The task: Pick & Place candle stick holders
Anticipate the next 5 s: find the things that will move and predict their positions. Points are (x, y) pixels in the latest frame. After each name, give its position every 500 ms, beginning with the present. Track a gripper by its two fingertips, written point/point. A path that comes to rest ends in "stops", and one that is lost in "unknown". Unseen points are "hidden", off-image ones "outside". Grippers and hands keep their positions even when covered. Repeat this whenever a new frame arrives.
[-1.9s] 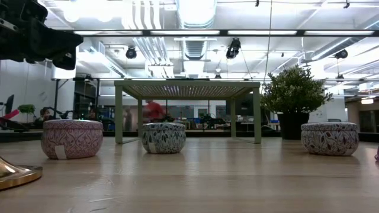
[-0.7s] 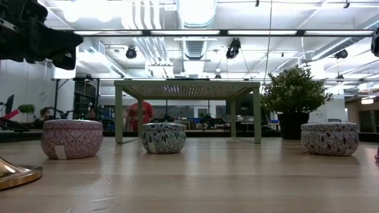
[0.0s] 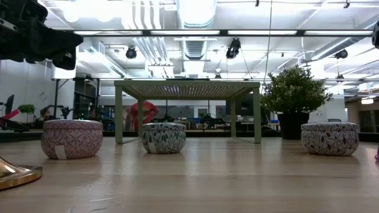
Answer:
gold candlestick holder: hidden hidden hidden hidden hidden (323, 24) (289, 27) (246, 30) (225, 44) (222, 47) (220, 50)
robot's right gripper: outside outside outside outside outside outside outside outside (215, 11)/(217, 14) (213, 27)/(216, 30) (213, 29)/(215, 32)

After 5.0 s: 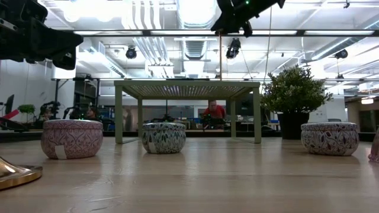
robot's left gripper: (82, 47)/(81, 47) (82, 47)/(81, 47) (82, 47)/(81, 47) (82, 47)/(81, 47) (82, 47)/(81, 47) (82, 47)/(81, 47) (82, 47)/(81, 47) (82, 47)/(81, 47) (83, 36)/(82, 35) (84, 28)/(83, 27) (86, 35)/(79, 28)
robot's right gripper: (213, 29)/(215, 32) (212, 32)/(215, 35) (213, 34)/(218, 38) (216, 35)/(224, 42) (233, 37)/(240, 44) (256, 11)/(255, 22) outside outside (329, 4)/(329, 4) (331, 30)/(331, 30) (332, 49)/(332, 49)

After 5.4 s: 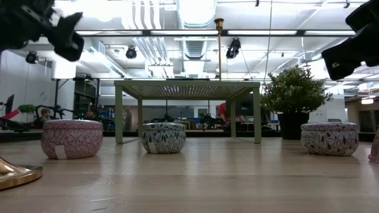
gold candlestick holder: (13, 173) (13, 173) (13, 173) (13, 173) (9, 174) (6, 175) (4, 156) (9, 103) (58, 76) (137, 49) (159, 41)
robot's left gripper: (84, 21)/outside (85, 10)/outside outside outside outside outside outside outside outside outside outside
robot's right gripper: (322, 55)/(322, 55) (320, 46)/(320, 46) (320, 43)/(320, 43) (320, 44)/(320, 44) stops

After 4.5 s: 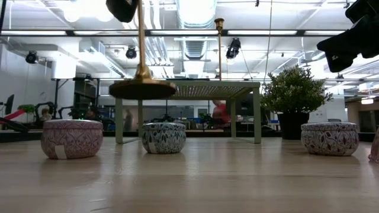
gold candlestick holder: (142, 47) (160, 41) (178, 34) (187, 40) (192, 50) stops
robot's left gripper: outside outside (181, 1)/outside (191, 37)/(191, 36) (196, 47)/(196, 46) (194, 46)/(195, 45) (194, 47)/(195, 47) (191, 54)/(194, 52) (184, 56)/(191, 53) (179, 42)/(184, 35) (152, 30)/(148, 25)

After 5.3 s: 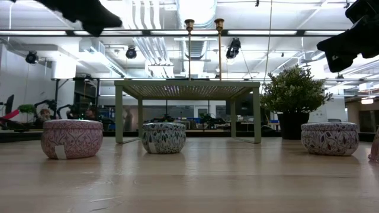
robot's left gripper: (121, 22)/(118, 18) (84, 31)/(84, 31) (79, 1)/(79, 1) (114, 3)/outside (154, 18)/(144, 7) (196, 31)/(189, 20) (238, 35)/(234, 25) (253, 17)/(251, 6) (294, 16)/(297, 4) (342, 18)/(348, 4) (366, 5)/outside

